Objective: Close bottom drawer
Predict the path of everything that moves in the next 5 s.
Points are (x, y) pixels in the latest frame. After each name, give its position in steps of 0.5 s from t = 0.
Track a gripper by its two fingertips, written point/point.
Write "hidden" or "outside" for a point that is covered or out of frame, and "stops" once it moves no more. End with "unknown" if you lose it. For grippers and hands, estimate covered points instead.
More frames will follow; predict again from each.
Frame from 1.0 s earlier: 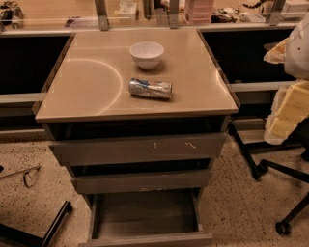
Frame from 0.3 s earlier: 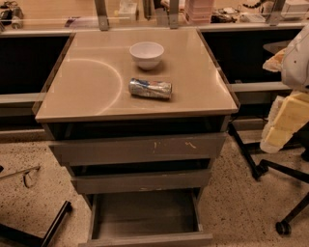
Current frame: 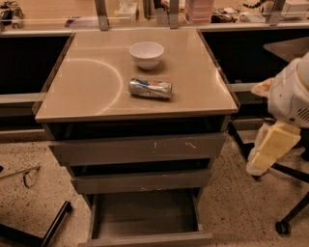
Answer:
robot gripper: (253, 90)/(253, 172) (234, 117)/(234, 194) (229, 125)/(230, 201) (211, 156)/(211, 226) (197, 176)/(196, 241) (195, 182)/(193, 242) (188, 202)/(186, 245) (183, 210)/(181, 245) (182, 211)/(180, 245) (180, 218)/(179, 245) (179, 226)/(178, 245)

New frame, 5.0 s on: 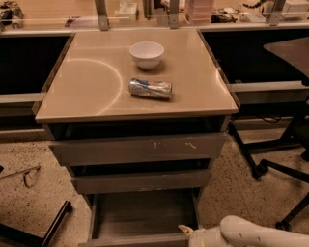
gray drawer: (145, 217) (145, 217) (145, 217) (145, 217) (145, 217) (145, 216) (145, 213) (145, 205) (144, 192) stops
robot gripper: (179, 226)/(178, 245) (179, 228)/(178, 245) (180, 235)/(178, 245) (180, 240)/(178, 245) (180, 241)/(178, 245) (180, 241)/(177, 245) (179, 236)/(176, 245) (177, 228)/(175, 245) (173, 213)/(171, 245) (171, 210)/(170, 244) (167, 202)/(166, 236)

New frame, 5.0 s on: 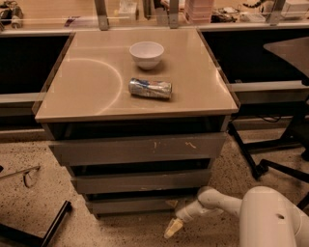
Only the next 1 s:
robot gripper: (167, 202)/(166, 236) (169, 202)/(167, 238) (176, 205)/(171, 244)

